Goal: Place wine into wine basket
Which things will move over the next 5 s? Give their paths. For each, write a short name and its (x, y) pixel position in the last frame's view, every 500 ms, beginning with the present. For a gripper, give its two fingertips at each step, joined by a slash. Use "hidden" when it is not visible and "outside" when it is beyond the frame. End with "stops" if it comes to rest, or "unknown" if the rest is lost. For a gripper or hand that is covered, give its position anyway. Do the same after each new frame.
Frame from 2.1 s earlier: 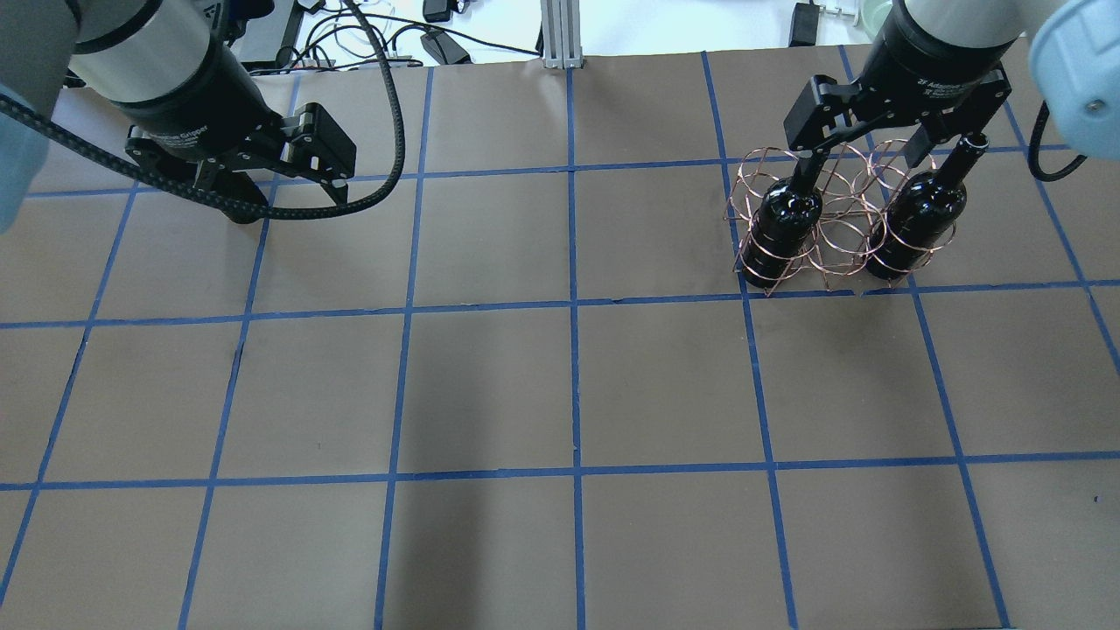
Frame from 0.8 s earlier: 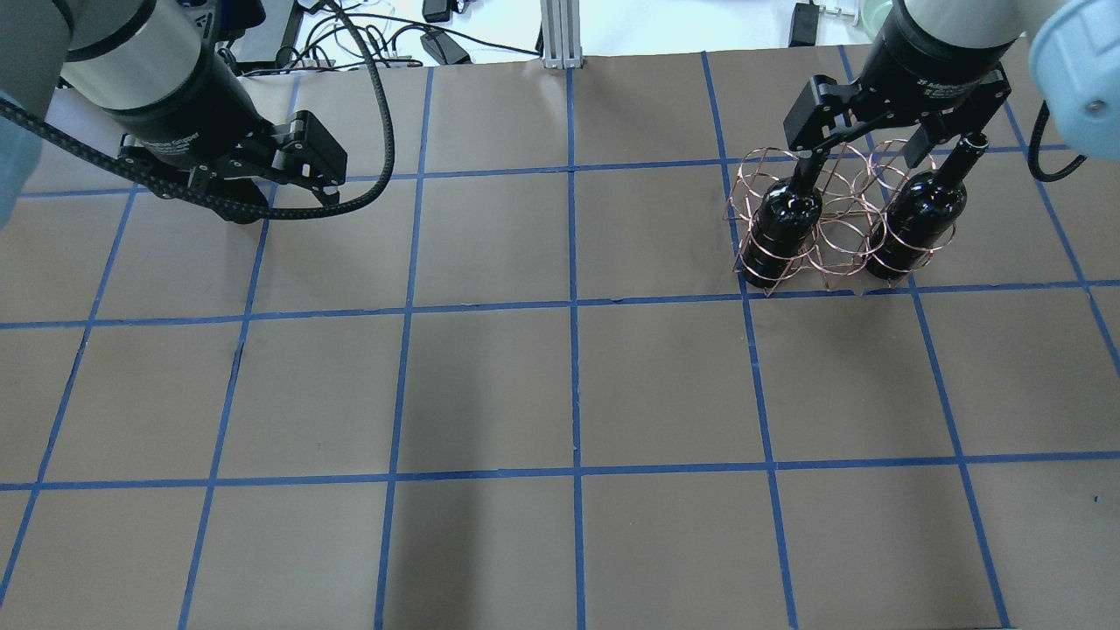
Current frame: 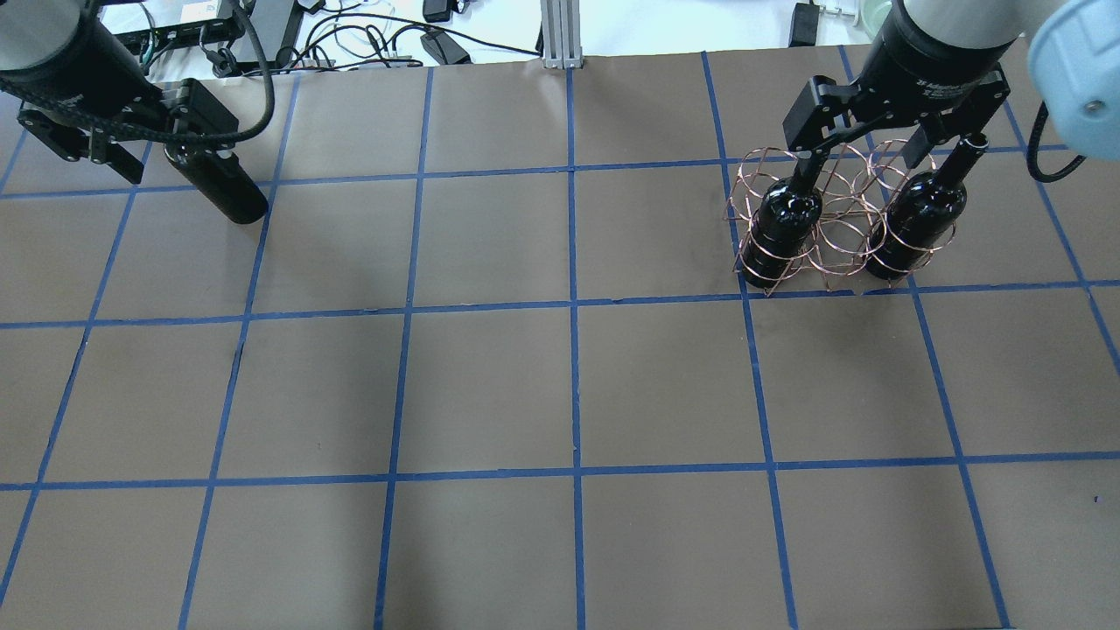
dark wine bottle: (210, 168) (210, 168) (210, 168) (210, 168) (210, 168) (210, 168) (211, 168) (212, 168) (226, 159) (297, 162) (400, 209)
robot's left gripper: (145, 177)/(234, 169) (70, 112)/(152, 108) (67, 95)/(140, 90) (93, 96)/(160, 91) (118, 103)/(181, 98) (137, 113)/(184, 109) (141, 120)/(183, 116) (153, 120)/(177, 118) (163, 108)/(185, 106) (238, 112)/(263, 108) (355, 159)/(381, 153)

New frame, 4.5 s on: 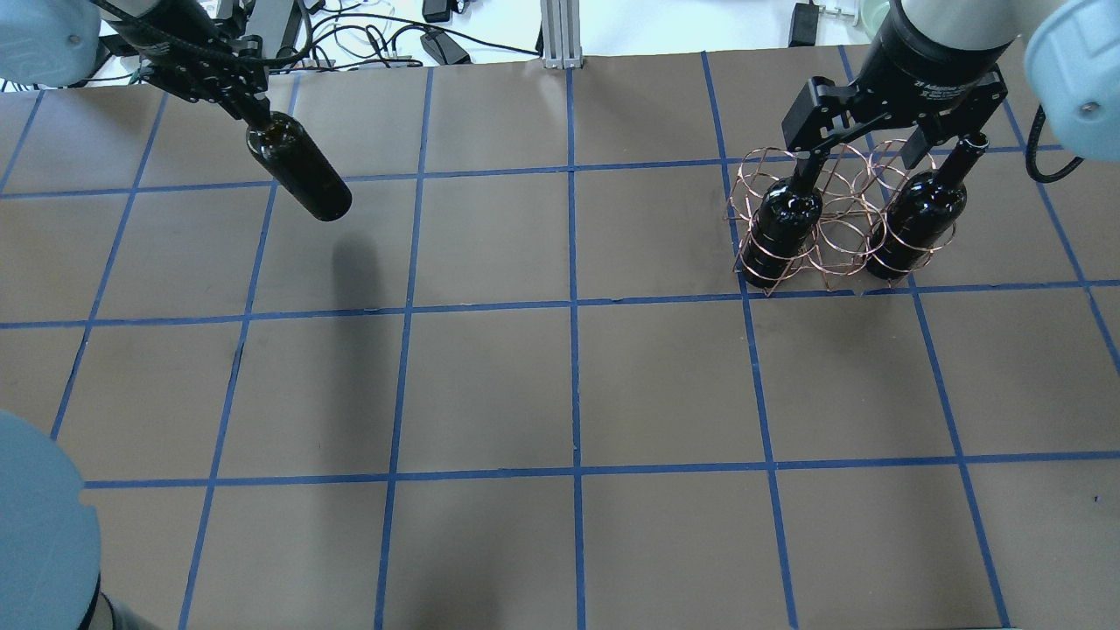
dark wine bottle: (294, 161) (397, 208) (482, 250) (519, 280) (537, 296) stops
robot's left gripper: (236, 111)/(260, 107) (352, 157)/(377, 151) (455, 213)/(481, 206) (496, 254)/(522, 248) (506, 265)/(535, 259) (463, 246)/(539, 231) (355, 168)/(438, 148) (211, 137)/(299, 120) (148, 141)/(238, 123) (126, 152)/(218, 133) (132, 161)/(224, 145)
robot's right gripper: (807, 167)/(903, 161) (807, 167)/(904, 161) (806, 167)/(902, 160) (806, 166)/(902, 160) (806, 165)/(903, 159) (797, 158)/(894, 153) (773, 183)/(866, 184) (710, 171)/(805, 180) (538, 190)/(627, 199) (478, 239)/(559, 244) (508, 260)/(582, 262)

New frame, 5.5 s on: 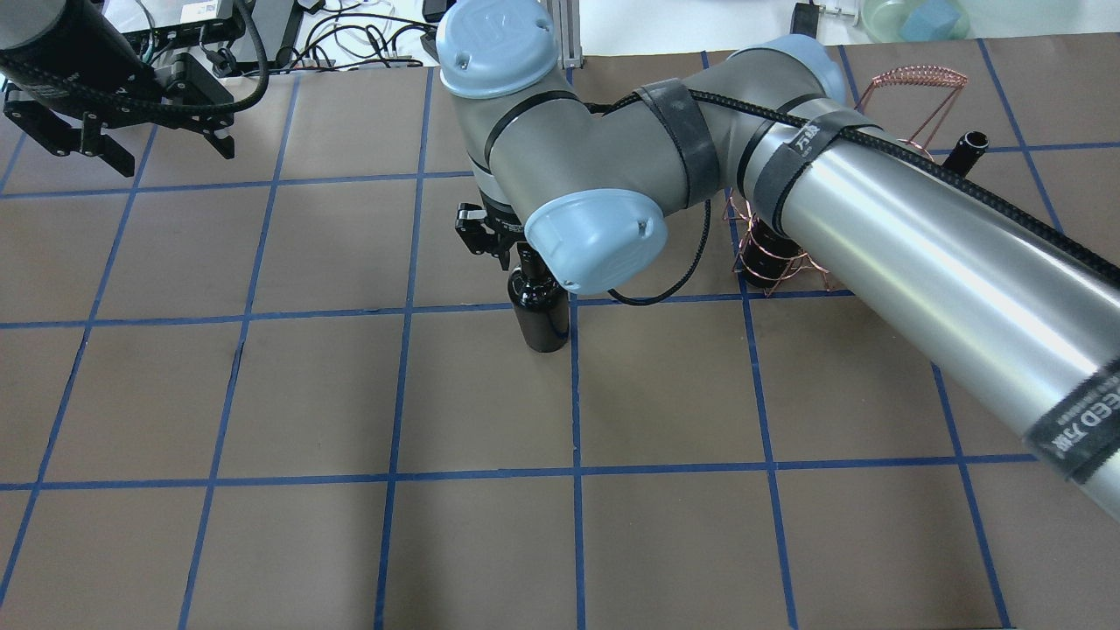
dark wine bottle: (539, 297) (540, 292) (540, 286) (627, 278) (809, 265) (859, 234) (874, 198) (884, 168) (880, 161) (879, 168) (874, 178)
robot's left gripper: (133, 167)/(226, 151) (134, 174)/(227, 157) (137, 182)/(230, 165) (152, 202)/(245, 183) (225, 213)/(321, 193) (244, 222)/(340, 203) (245, 219)/(343, 210) (241, 231)/(336, 223) stops
robot's right gripper: (508, 260)/(573, 263) (514, 262)/(560, 265) (524, 256)/(550, 258) (616, 217)/(647, 221) (826, 202)/(864, 203) (957, 170)/(995, 167) (937, 111)/(971, 111) (914, 102)/(945, 102) (908, 97)/(939, 96) (908, 102)/(939, 101) (903, 105)/(933, 104)

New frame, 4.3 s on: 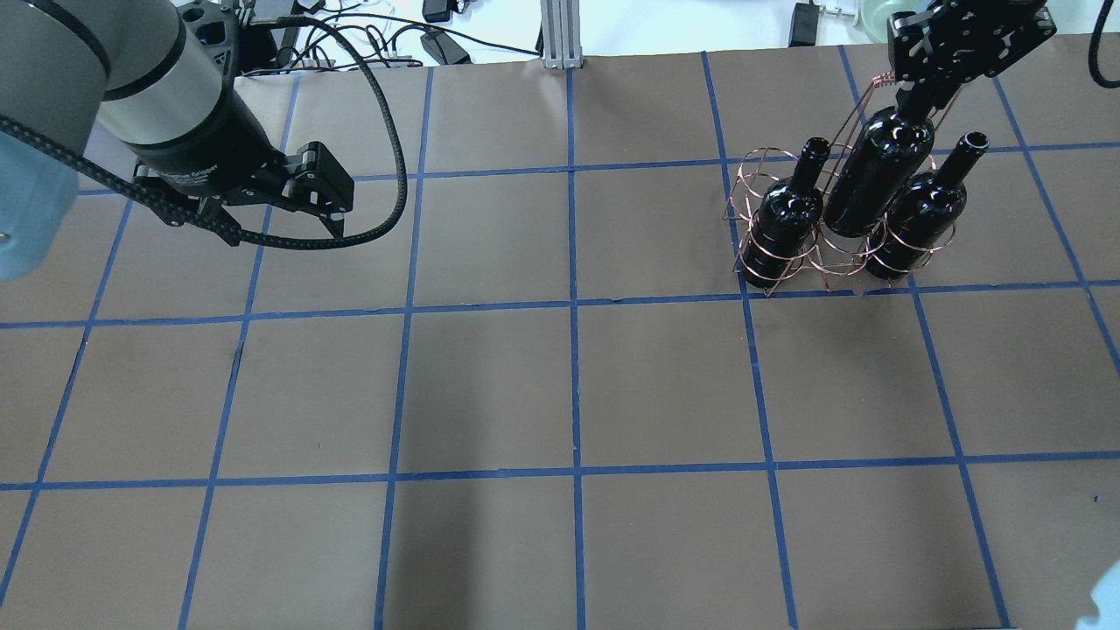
dark wine bottle: (880, 164) (875, 175) (870, 185) (865, 195) (859, 206) (854, 214) stops
robot's right gripper: (908, 101)/(939, 101) (905, 103)/(935, 101) (903, 112)/(932, 110) (887, 135)/(915, 133) (875, 157)/(902, 155) (871, 165)/(897, 163) (870, 174)/(896, 172) (869, 145)/(940, 141) (834, 115)/(933, 111) (753, 137)/(855, 136) (752, 160)/(850, 159)

